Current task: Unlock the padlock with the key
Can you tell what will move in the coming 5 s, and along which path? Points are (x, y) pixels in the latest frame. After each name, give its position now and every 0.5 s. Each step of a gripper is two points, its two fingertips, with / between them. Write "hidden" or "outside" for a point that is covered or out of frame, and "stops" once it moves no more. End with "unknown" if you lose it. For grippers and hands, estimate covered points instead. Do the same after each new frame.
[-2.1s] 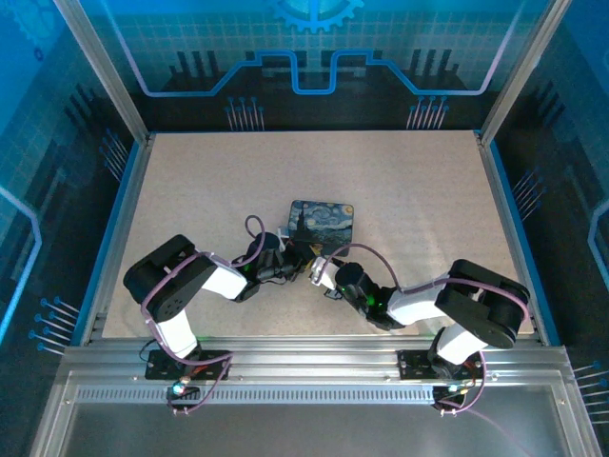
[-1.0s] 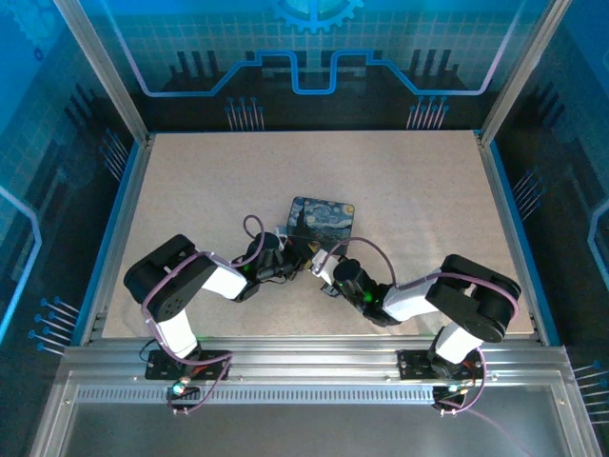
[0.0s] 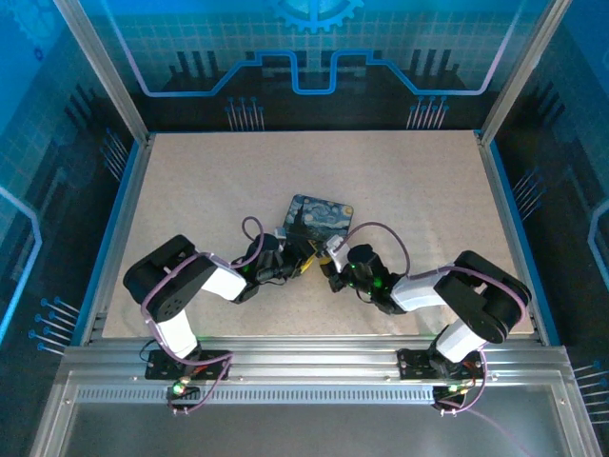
blue Starry Night tin box: (318, 224) (318, 224) (319, 225) (320, 225) (319, 224) (315, 221) (307, 220) stops
small silver key: (323, 256) hidden hidden (311, 266) (310, 264) (309, 262) stops
robot's left gripper: (312, 258)/(316, 250) (296, 257)/(307, 245) (273, 251)/(290, 236) (268, 238)/(287, 224) (271, 227)/(292, 216) (275, 229)/(294, 220) (271, 239)/(288, 230) (267, 237)/(287, 227) (256, 230)/(279, 219) (252, 235)/(275, 223) (252, 235)/(275, 223)
robot's right gripper: (322, 261)/(322, 261) (326, 259)/(327, 259) (329, 259)/(329, 259) (327, 263)/(331, 263) (328, 254)/(340, 251) (326, 245)/(339, 243) (323, 237)/(336, 235) (325, 249)/(336, 245) (319, 248)/(327, 244) (311, 247)/(319, 243) (310, 246)/(316, 243)

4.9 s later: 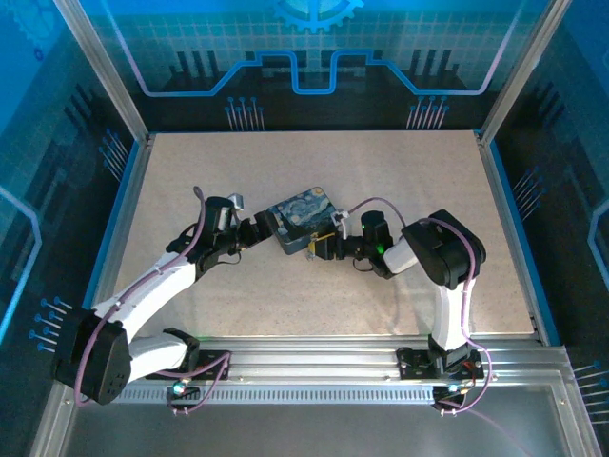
small blue padlock: (311, 248) (310, 248) (309, 248) (310, 248) (312, 248) (314, 247) (316, 245) (323, 242) (332, 260) (342, 283) (344, 291)
small silver key: (310, 258) (307, 257) (304, 256) (305, 256) (307, 255) (309, 254) (312, 252) (317, 249) (328, 268) (340, 293) (341, 301)
robot's left gripper: (252, 235)/(275, 223) (251, 236)/(275, 224) (251, 237)/(274, 225) (251, 239)/(274, 226) (250, 242)/(273, 229) (250, 243)/(273, 230) (250, 242)/(273, 230) (248, 239)/(272, 227) (241, 237)/(267, 225) stops
robot's right gripper: (310, 246)/(316, 242) (311, 247)/(315, 245) (313, 245)/(314, 245) (313, 244)/(313, 244) (317, 245)/(317, 245) (319, 244)/(319, 244) (320, 242)/(320, 242) (327, 240)/(327, 240) (333, 247)/(333, 247) (346, 280)/(347, 280) (348, 290)/(349, 290)

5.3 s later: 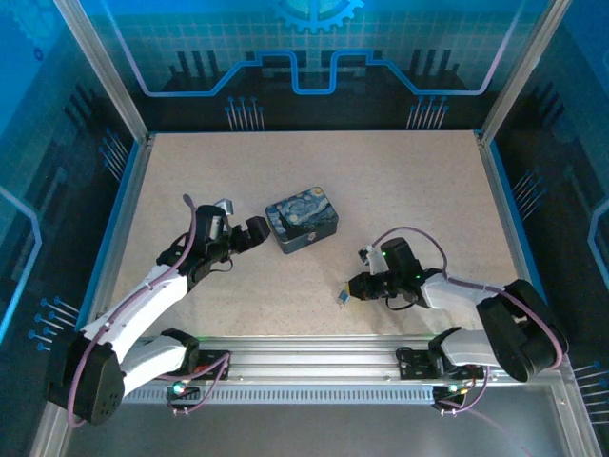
robot's left gripper: (239, 239)/(265, 227) (239, 239)/(265, 227) (237, 235)/(263, 223) (233, 235)/(258, 222) (227, 234)/(254, 222) (225, 235)/(253, 223) (224, 234)/(253, 222) (224, 234)/(252, 222) (200, 207)/(233, 201) (189, 212)/(222, 208) (195, 218)/(226, 215)
robot's right gripper: (347, 289)/(347, 289) (346, 286)/(350, 286) (351, 263)/(359, 261) (376, 240)/(400, 238) (394, 231)/(425, 231) (402, 225)/(433, 225) (399, 213)/(432, 211) stops

